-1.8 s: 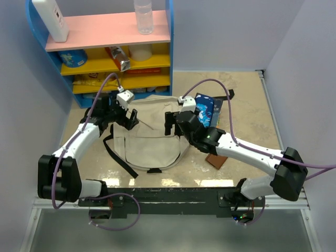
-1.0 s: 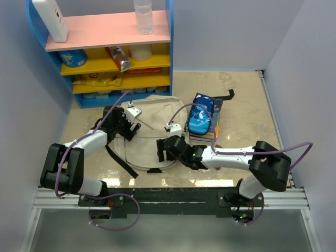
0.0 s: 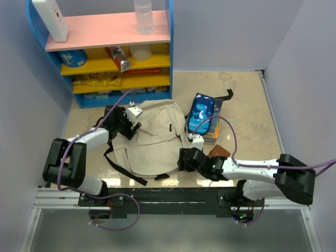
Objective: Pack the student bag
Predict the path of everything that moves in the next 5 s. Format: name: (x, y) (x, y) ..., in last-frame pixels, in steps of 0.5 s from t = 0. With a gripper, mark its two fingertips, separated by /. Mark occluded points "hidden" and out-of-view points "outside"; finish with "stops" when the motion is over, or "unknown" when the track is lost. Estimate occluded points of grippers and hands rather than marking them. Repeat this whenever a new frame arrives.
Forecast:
beige backpack: (150, 139) (149, 139) (149, 140) (149, 140) (149, 140) (149, 140) (148, 143) (148, 148) stops
robot's left gripper: (125, 121)/(136, 132) (124, 135)/(129, 142) (127, 111)/(134, 120) (122, 106)/(132, 116) (122, 105)/(132, 116) (119, 107)/(130, 117) (120, 116)/(123, 119) (115, 129)/(117, 132) (141, 106)/(145, 115) (151, 113)/(154, 122) (148, 106)/(152, 114)
robot's right gripper: (178, 163)/(188, 161) (163, 147)/(173, 145) (162, 130)/(172, 129) (162, 130)/(170, 129) (165, 128)/(173, 127) (168, 128)/(172, 127) (168, 127)/(168, 127) (162, 126)/(162, 126) (165, 130)/(166, 130) stops

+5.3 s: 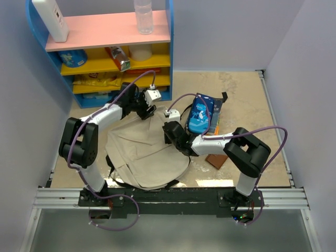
beige backpack: (148, 149) (148, 149) (141, 149) (141, 149) (141, 149) (141, 149) (138, 149) (137, 150) (140, 150) (142, 149) (143, 149)
robot's left gripper: (149, 105)/(154, 114) (156, 110)/(156, 111) (130, 111)/(132, 113) (131, 104)/(139, 113) (142, 117)/(147, 123) (146, 117)/(151, 124) (146, 117)/(151, 124) (147, 118)/(151, 123) (148, 117)/(151, 120) (143, 108)/(149, 115) (153, 122)/(157, 129)
robot's right gripper: (165, 133)/(165, 133) (165, 133)/(165, 133) (156, 126)/(156, 126) (155, 126)/(155, 126) (153, 128)/(153, 128) (148, 137)/(148, 137) (138, 150)/(138, 150) (132, 152)/(132, 152) (143, 147)/(143, 147) (153, 141)/(153, 141) (153, 141)/(153, 141)

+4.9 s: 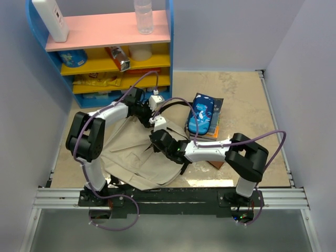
robot's left gripper: (152, 119)/(156, 126) (156, 123)/(159, 129) (157, 122)/(161, 127) (158, 121)/(161, 126) (154, 119)/(158, 125) (146, 118)/(151, 125) (144, 120)/(149, 126) (143, 121)/(148, 127) (144, 137)/(149, 145) (145, 140)/(149, 150) (142, 138)/(146, 147)
robot's right gripper: (154, 140)/(154, 140) (149, 144)/(149, 144) (136, 155)/(136, 155) (127, 170)/(135, 162) (136, 155)/(144, 149) (147, 144)/(157, 141) (157, 145)/(161, 144) (158, 146)/(162, 146) (159, 147)/(161, 147) stops

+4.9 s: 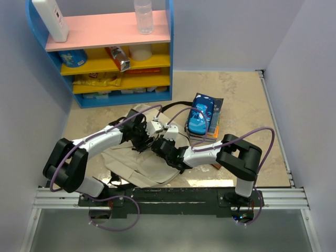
beige backpack: (144, 146) (145, 145) (147, 143) (147, 141) stops
brown wallet: (217, 159) (217, 159) (217, 159) (217, 159) (217, 159) hidden (215, 156) hidden (195, 164) hidden (155, 135)
robot's left gripper: (141, 138)/(146, 147) (143, 140)/(143, 140) (143, 132)/(143, 132) (142, 130)/(142, 130) (142, 129)/(142, 129) stops
robot's right gripper: (158, 147)/(159, 147) (158, 146)/(159, 147) (157, 147)/(161, 147) (178, 148)/(194, 153) (210, 157)/(225, 170) (216, 151)/(229, 165) (211, 147)/(224, 160) (207, 150)/(220, 159) (194, 156)/(208, 162) (169, 160)/(183, 161) (153, 138)/(165, 136)

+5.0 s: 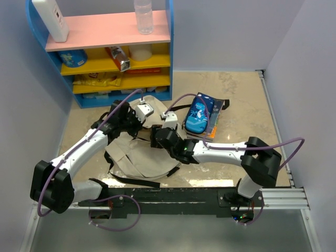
brown wallet: (155, 135) (148, 138) (148, 139) (153, 136) (153, 135) (153, 135) (151, 134) (150, 132) (151, 133) (151, 133) hidden
robot's left gripper: (142, 127)/(142, 127) (142, 129)/(142, 129) (142, 130)/(142, 130) (143, 128)/(143, 128) (142, 129)/(143, 129) (142, 129)/(143, 129) (142, 129)/(143, 129) (143, 129)/(143, 129) (143, 130)/(143, 130) (134, 121)/(140, 128) (109, 121)/(117, 128)
robot's right gripper: (151, 137)/(163, 135) (143, 144)/(153, 140) (144, 145)/(154, 141) (145, 129)/(160, 124) (162, 131)/(166, 129) (163, 142)/(163, 142) (157, 139)/(157, 139) (153, 130)/(153, 130) (156, 129)/(161, 128) (150, 144)/(157, 141) (123, 140)/(133, 131)

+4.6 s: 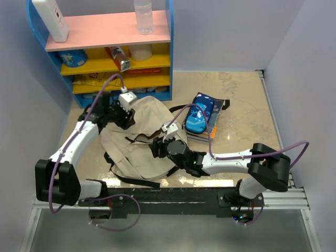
robot's left gripper: (128, 116)/(135, 122) (108, 125)/(116, 131) (109, 127)/(116, 133) (110, 129)/(117, 135) (110, 129)/(117, 135) (113, 131)/(119, 138) (118, 132)/(123, 139) (112, 129)/(117, 134) (109, 126)/(115, 131) stops
robot's right gripper: (149, 144)/(157, 140) (121, 140)/(131, 131) (126, 147)/(133, 139) (125, 143)/(129, 139) (127, 144)/(130, 140) (130, 142)/(130, 142) (137, 136)/(137, 136) (131, 143)/(139, 134) (125, 154)/(128, 143) (125, 153)/(127, 144) (128, 141)/(131, 134)

